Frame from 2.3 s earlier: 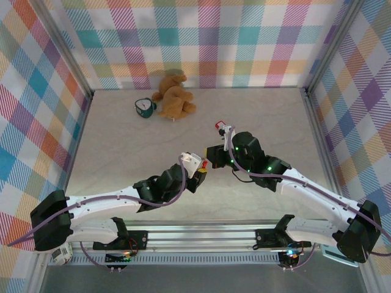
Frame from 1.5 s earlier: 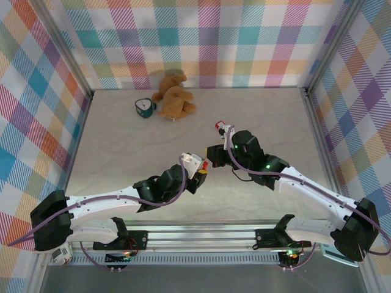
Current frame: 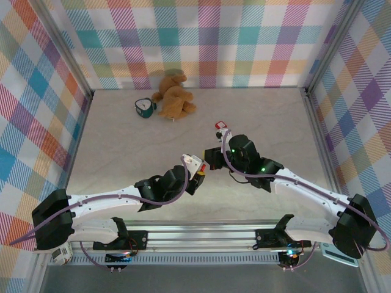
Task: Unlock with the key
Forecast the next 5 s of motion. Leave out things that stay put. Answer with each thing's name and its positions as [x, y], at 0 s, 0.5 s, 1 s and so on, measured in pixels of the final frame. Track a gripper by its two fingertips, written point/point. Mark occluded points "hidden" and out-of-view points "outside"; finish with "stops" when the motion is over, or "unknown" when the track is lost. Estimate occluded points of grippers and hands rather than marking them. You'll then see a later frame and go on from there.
red padlock: [202, 168] [201, 168] [200, 167] [201, 165] [205, 161] [207, 159] [207, 158] [206, 159] [206, 159] [209, 159] [210, 159]
small metal key: [203, 161] [202, 161] [202, 161] [202, 159] [206, 155] [209, 152] [209, 151] [208, 152] [209, 152] [213, 151] [214, 151]
robot's left gripper: [195, 167]/[202, 172] [194, 167]/[200, 171] [193, 165]/[199, 170] [195, 164]/[201, 169] [200, 158]/[206, 164] [204, 155]/[210, 161] [205, 155]/[211, 160] [203, 156]/[209, 161] [201, 156]/[207, 161] [205, 157]/[211, 163] [206, 160]/[212, 165]
robot's right gripper: [203, 153]/[204, 153] [202, 154]/[202, 154] [201, 153]/[201, 153] [202, 151]/[202, 151] [206, 146]/[206, 146] [209, 143]/[210, 143] [209, 142]/[210, 142] [208, 144]/[208, 144] [206, 145]/[207, 145] [212, 142]/[212, 142] [220, 137]/[221, 137]

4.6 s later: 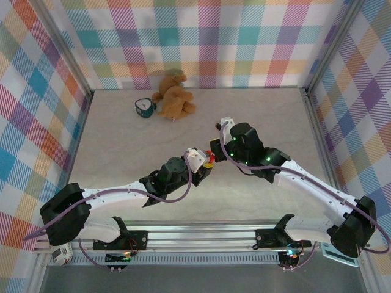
red padlock: [210, 159] [210, 159] [210, 158] [211, 157] [210, 157] [209, 158] [207, 158] [205, 158] [202, 158] stops
robot's left gripper: [205, 158]/[211, 163] [206, 160]/[212, 166] [206, 156]/[212, 161] [207, 156]/[213, 161] [207, 156]/[213, 161] [205, 157]/[211, 162] [202, 158]/[208, 163] [199, 155]/[205, 159] stops
robot's right gripper: [212, 142]/[212, 142] [222, 136]/[222, 136] [220, 141]/[221, 141] [218, 141]/[218, 141] [214, 142]/[214, 142] [211, 143]/[211, 143] [207, 145]/[208, 145] [205, 144]/[205, 143] [202, 146]/[202, 146] [199, 150]/[200, 150] [202, 153]/[204, 152]

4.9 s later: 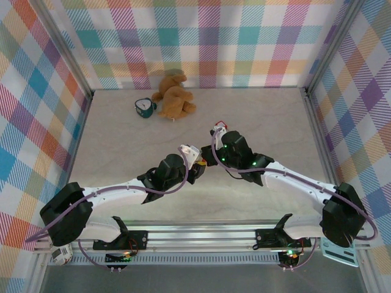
red padlock: [202, 159] [198, 157] [196, 153] [195, 145] [197, 153] [201, 154] [204, 155] [205, 156] [205, 156] [203, 153] [203, 151]
small metal key: hidden hidden [199, 146] [205, 143] [206, 154] [211, 156] [214, 157] [215, 158] [214, 159] [214, 156] [214, 153]
robot's left gripper: [197, 157]/[203, 161] [192, 152]/[199, 156] [189, 154]/[195, 159] [192, 145]/[197, 152] [193, 149]/[195, 154] [199, 149]/[200, 154] [202, 151]/[202, 156] [203, 152]/[204, 157] [203, 152]/[203, 156] [201, 150]/[202, 154] [200, 147]/[201, 152]
robot's right gripper: [201, 151]/[202, 151] [206, 157]/[213, 155] [213, 150]/[223, 149] [225, 143]/[236, 143] [220, 150]/[229, 150] [218, 157]/[228, 158] [216, 156]/[225, 156] [215, 157]/[225, 157] [216, 156]/[226, 156] [219, 147]/[231, 151] [220, 140]/[225, 151]

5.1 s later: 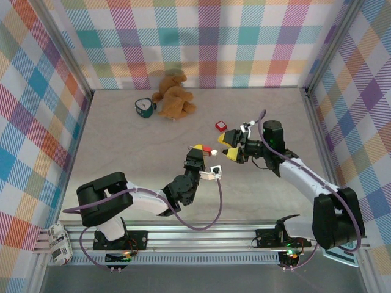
red padlock: [203, 150] [212, 146] [215, 146] [216, 146] [218, 147] [219, 148] [220, 150] [220, 152] stops
robot's left gripper: [201, 147]/[202, 151] [211, 143]/[212, 147] [214, 142]/[214, 146] [213, 142]/[214, 148] [204, 146]/[208, 157] [183, 134]/[193, 146] [198, 145]/[203, 157] [205, 150]/[207, 159] [208, 150]/[209, 154] [208, 153]/[208, 153] [203, 153]/[203, 153]
robot's right gripper: [219, 140]/[223, 151] [217, 142]/[219, 152] [216, 143]/[218, 150] [217, 142]/[219, 148] [220, 143]/[222, 149] [222, 145]/[224, 151] [222, 147]/[225, 153] [222, 150]/[225, 155] stops

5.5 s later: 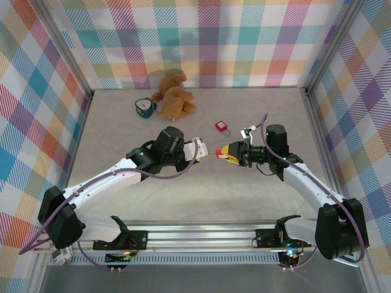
red padlock: [219, 154] [216, 157] [216, 157] [216, 157] [216, 157] [213, 156] [208, 152] [210, 150] [213, 151] [212, 150] [208, 151]
robot's left gripper: [196, 149]/[198, 156] [205, 143]/[209, 158] [213, 148]/[215, 160] [214, 152]/[216, 162] [215, 155]/[216, 161] [212, 156]/[213, 160] [204, 152]/[205, 155] [209, 148]/[210, 151] [212, 151]/[213, 153] [212, 148]/[213, 153] [200, 147]/[208, 160]
robot's right gripper: [222, 152]/[224, 156] [218, 154]/[220, 157] [217, 156]/[220, 159] [217, 156]/[220, 159] [217, 155]/[220, 159] [218, 151]/[224, 158] [222, 148]/[229, 160] [217, 145]/[222, 157] [216, 148]/[218, 154] [216, 148]/[217, 152] [215, 144]/[217, 147]

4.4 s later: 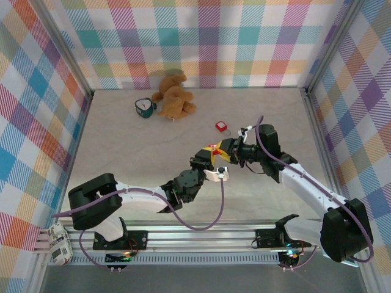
red padlock: [213, 150] [212, 148] [193, 161] [176, 163] hidden hidden [178, 157] stops
robot's left gripper: [212, 149]/[212, 152] [209, 151]/[213, 163] [147, 123]/[167, 133] [151, 131]/[170, 141] [151, 132]/[170, 142] [151, 132]/[170, 142] [151, 132]/[171, 142] [152, 132]/[175, 143] [153, 134]/[178, 143] [151, 135]/[176, 144] [152, 137]/[177, 146]
robot's right gripper: [216, 148]/[217, 152] [216, 146]/[218, 149] [195, 153]/[198, 155] [179, 158]/[181, 160] [170, 151]/[173, 153] [170, 149]/[175, 154] [180, 151]/[191, 159] [200, 151]/[215, 152] [219, 141]/[236, 137] [224, 137]/[240, 131] [221, 126]/[235, 118]

